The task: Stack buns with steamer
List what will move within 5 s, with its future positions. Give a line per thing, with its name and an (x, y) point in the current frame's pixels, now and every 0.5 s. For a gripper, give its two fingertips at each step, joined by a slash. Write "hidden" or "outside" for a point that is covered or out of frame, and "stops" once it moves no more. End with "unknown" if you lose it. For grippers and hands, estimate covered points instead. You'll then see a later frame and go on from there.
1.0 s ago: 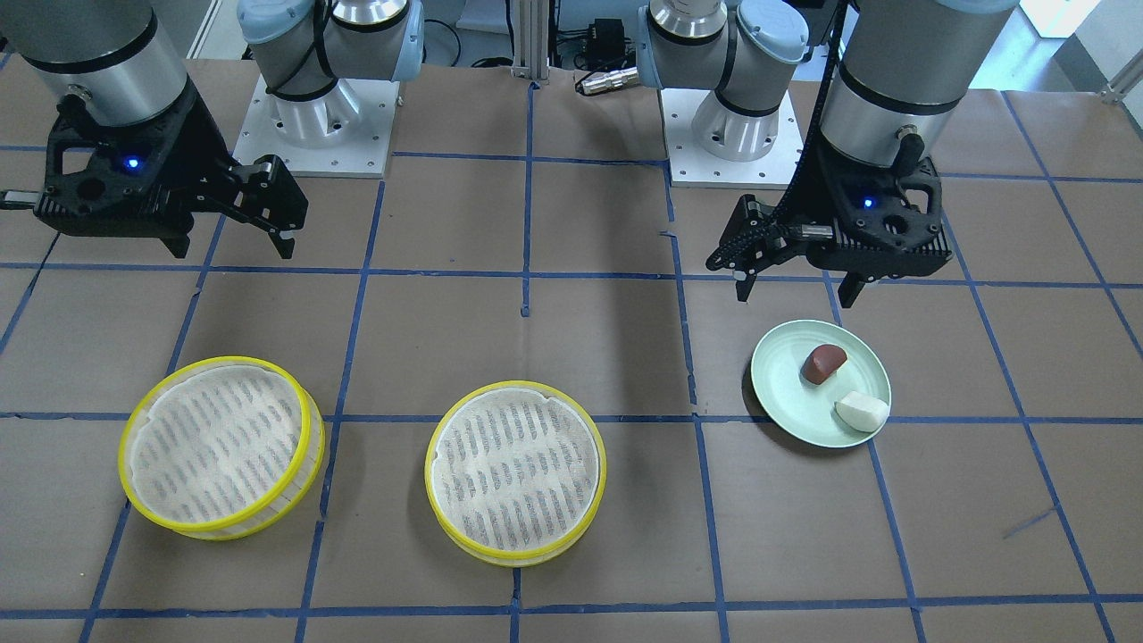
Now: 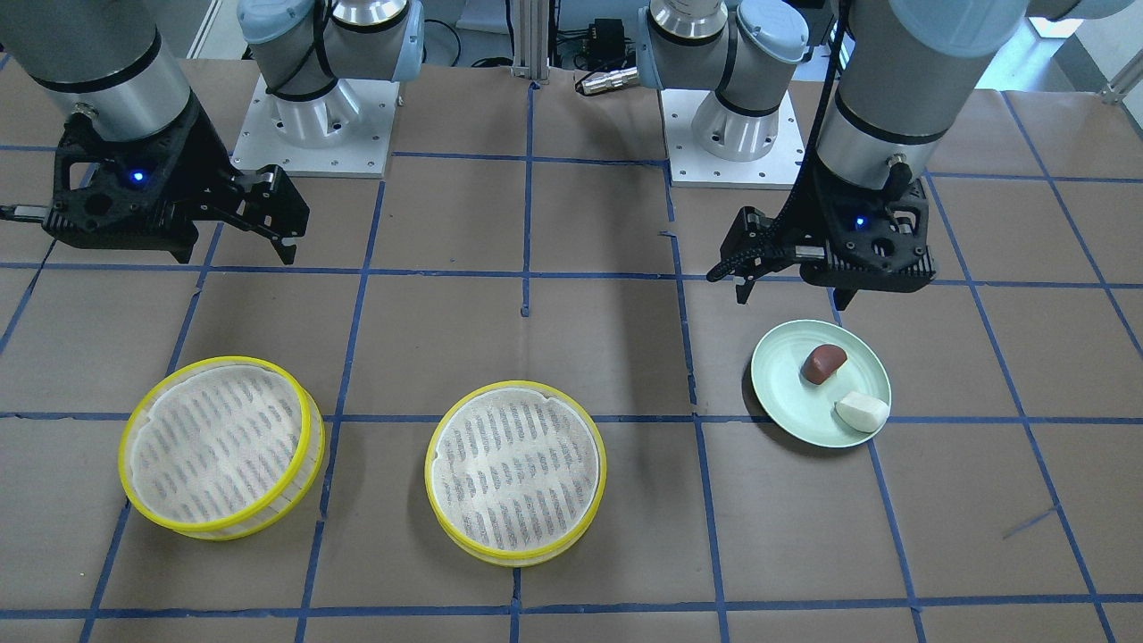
yellow-rimmed steamer tray: (222, 446) (222, 446) (222, 446) (222, 446) (222, 446) (222, 446) (225, 442) (217, 449) (199, 468) (320, 475) (453, 476)
white bun: (861, 411) (861, 411) (861, 411) (861, 411) (861, 411) hidden hidden hidden (507, 500) hidden hidden
robot's left gripper: (835, 306)/(749, 301) (878, 345)/(807, 338) (895, 397)/(834, 389) (896, 416)/(839, 411) (869, 416)/(859, 415) (825, 444)/(820, 444) (635, 453)/(631, 453) (577, 451)/(543, 452) (708, 435)/(641, 434) (822, 393)/(760, 379) (849, 384)/(793, 362)
robot's right gripper: (290, 258)/(196, 257) (277, 266)/(186, 265) (146, 344)/(55, 335) (109, 423)/(27, 416) (156, 437)/(82, 434) (178, 435)/(107, 441) (163, 438)/(127, 442) (125, 447)/(119, 448) (94, 448)/(87, 448) (234, 453)/(227, 451) (377, 426)/(372, 424)

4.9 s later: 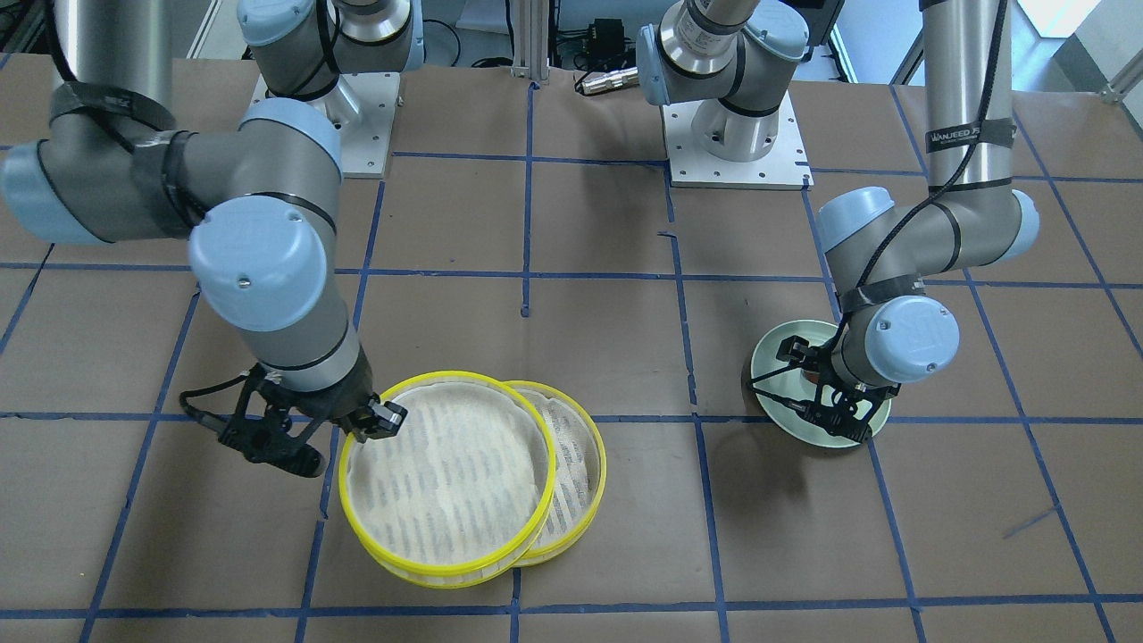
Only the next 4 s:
yellow-rimmed steamer tray: (446, 479) (494, 463) (504, 460) stops
brown bun: hidden hidden hidden hidden (565, 423) (504, 478) (504, 469) (507, 458) (509, 454)
robot's left gripper: (850, 384)/(792, 362) (836, 393)/(803, 380) (801, 419)/(786, 415) (671, 454)/(650, 454) (583, 444)/(561, 448) (607, 418)/(540, 428) (691, 310)/(611, 314) (773, 257)/(688, 259) (787, 253)/(700, 253)
robot's right gripper: (364, 431)/(358, 428) (417, 416)/(412, 414) (432, 416)/(426, 414) (433, 416)/(428, 414) (437, 413)/(427, 409) (424, 422)/(370, 406) (291, 359)/(207, 343) (308, 230)/(217, 217) (304, 224)/(211, 211)

